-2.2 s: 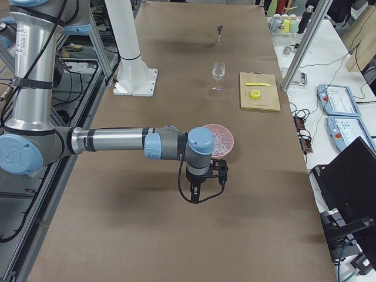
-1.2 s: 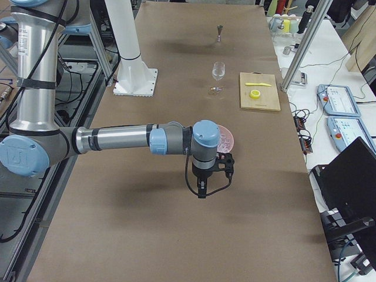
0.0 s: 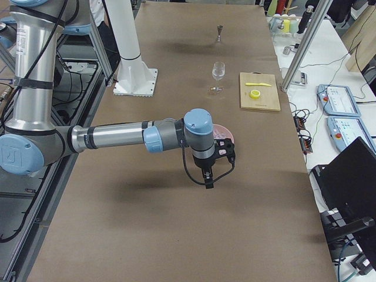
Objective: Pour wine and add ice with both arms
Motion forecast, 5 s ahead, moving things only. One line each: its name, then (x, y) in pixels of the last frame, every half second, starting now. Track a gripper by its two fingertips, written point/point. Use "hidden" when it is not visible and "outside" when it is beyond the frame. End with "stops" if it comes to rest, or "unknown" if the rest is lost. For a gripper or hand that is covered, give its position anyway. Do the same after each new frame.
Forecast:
robot's left gripper: outside outside (221, 0)/(218, 3) (220, 10)/(218, 15) (219, 15)/(218, 21) (217, 17)/(218, 23) (218, 22)/(220, 27) (219, 25)/(221, 30) (219, 28)/(222, 33) (220, 30)/(222, 36) (220, 32)/(222, 38)
robot's right gripper: (207, 167)/(210, 187) (205, 167)/(208, 187) (200, 167)/(203, 187) (198, 168)/(200, 188) stops

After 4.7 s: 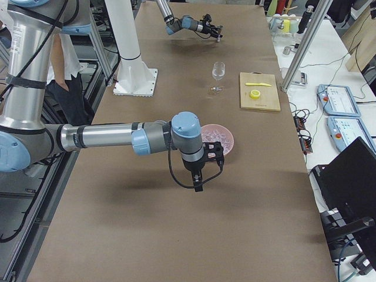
steel jigger: (219, 33) (219, 33) (219, 33) (219, 33) (221, 36) (222, 40) (220, 43) (213, 48) (206, 51) (202, 52) (208, 50)
robot's left gripper: (220, 31)/(222, 37) (220, 32)/(223, 38) (222, 34)/(223, 37) (222, 35)/(223, 36) (224, 35)/(224, 37) (227, 41)/(226, 43) (225, 49)/(224, 51) (212, 56)/(209, 58) (202, 61)/(199, 62) (206, 59)/(203, 60) (212, 56)/(209, 57)

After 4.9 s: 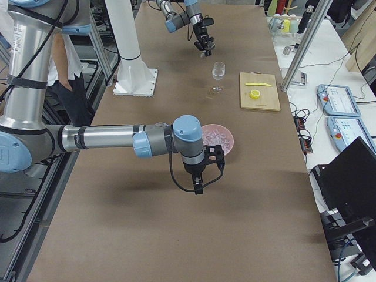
steel jigger: (207, 50) (210, 52) (211, 55) (213, 57) (213, 58) (213, 57) (214, 56) (214, 55) stops
robot's left gripper: (211, 56)/(209, 57) (213, 59)/(210, 60) (215, 63)/(212, 64) (215, 64)/(212, 65) (215, 64)/(212, 65) (214, 63)/(212, 65) (215, 62)/(212, 64) (216, 60)/(213, 62) (216, 58)/(213, 60) stops

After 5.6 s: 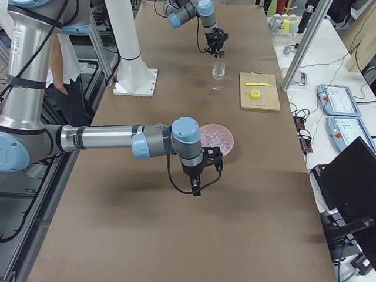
steel jigger: (216, 52) (217, 51) (216, 52) (216, 52) (216, 53) (216, 54) (215, 55) (215, 55) (215, 56) (217, 51) (221, 42)
robot's left gripper: (219, 56)/(216, 58) (220, 55)/(217, 57) (219, 55)/(216, 58) (219, 56)/(216, 58) (219, 55)/(216, 58) (218, 56)/(215, 58) (217, 56)/(215, 59) (218, 59)/(215, 61) (218, 61)/(215, 63) (220, 58)/(218, 60) (224, 49)/(221, 50)

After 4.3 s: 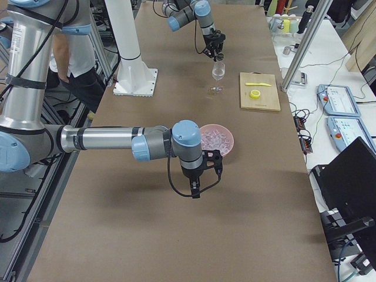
steel jigger: (216, 56) (219, 46) (223, 37) (225, 28) (227, 20) (229, 12) (229, 11) (229, 10) (227, 17) (225, 24) (224, 30)
robot's left gripper: (219, 60)/(216, 62) (222, 54)/(220, 55) (225, 43)/(222, 44) (226, 32)/(223, 33) (226, 25)/(224, 26) (232, 16)/(232, 16) (233, 15)/(233, 16) (232, 12)/(233, 14) (230, 17)/(231, 18) (227, 26)/(228, 27) (226, 32)/(228, 33)

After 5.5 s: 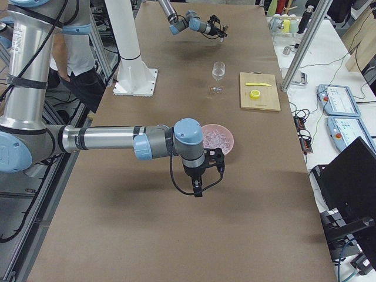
robot's left gripper: (226, 35)/(227, 36) (225, 36)/(226, 37) (225, 35)/(226, 37) (223, 33)/(227, 38) (222, 31)/(227, 37) (221, 25)/(225, 32) (221, 20)/(222, 28) (221, 18)/(219, 27) (222, 8)/(217, 17) outside/(215, 2) outside

